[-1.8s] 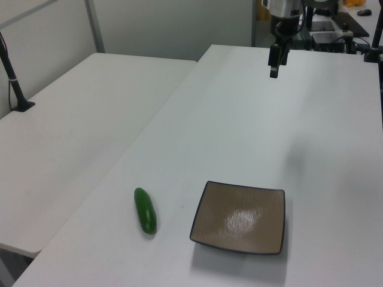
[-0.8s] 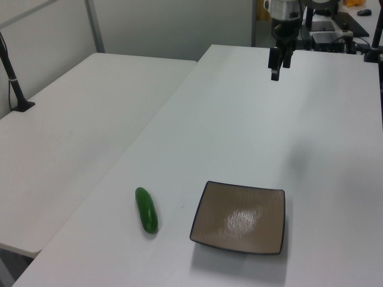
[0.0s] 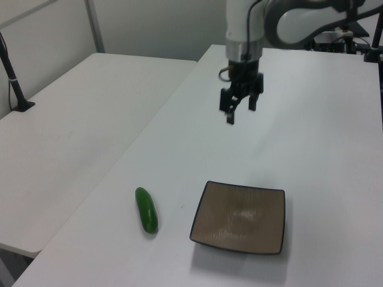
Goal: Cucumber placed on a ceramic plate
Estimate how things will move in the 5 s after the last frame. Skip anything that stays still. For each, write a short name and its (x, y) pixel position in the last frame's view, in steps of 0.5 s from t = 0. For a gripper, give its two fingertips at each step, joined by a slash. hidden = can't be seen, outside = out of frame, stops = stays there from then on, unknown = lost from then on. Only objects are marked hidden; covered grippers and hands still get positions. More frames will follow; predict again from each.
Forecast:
green cucumber: (147, 210) (147, 210) (147, 210) (147, 210) (147, 210) (147, 210) (147, 210) (145, 210) (144, 210) (142, 208) (139, 194)
gripper: (253, 110)/(233, 122) (222, 149)/(196, 157) (189, 183)/(162, 187) (173, 196)/(147, 197) (166, 204)/(141, 204) (166, 209)/(141, 209) (166, 214)/(141, 214) (158, 220)/(140, 220) (155, 221)/(141, 221) (154, 221)/(141, 221) (148, 208)/(136, 207)

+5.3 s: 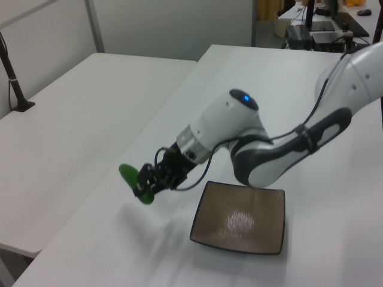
green cucumber: (136, 184) (152, 160) (205, 175) (236, 195) (246, 214) (241, 218) stops
gripper: (148, 197)/(136, 195) (167, 171)/(154, 169) (224, 179)/(212, 182) (260, 202)/(250, 212) (263, 189)/(245, 205) (269, 149)/(261, 170) (274, 106)/(269, 124) (283, 72)/(273, 85) (291, 64)/(278, 75) (289, 66)/(277, 77) (289, 68)/(281, 80)

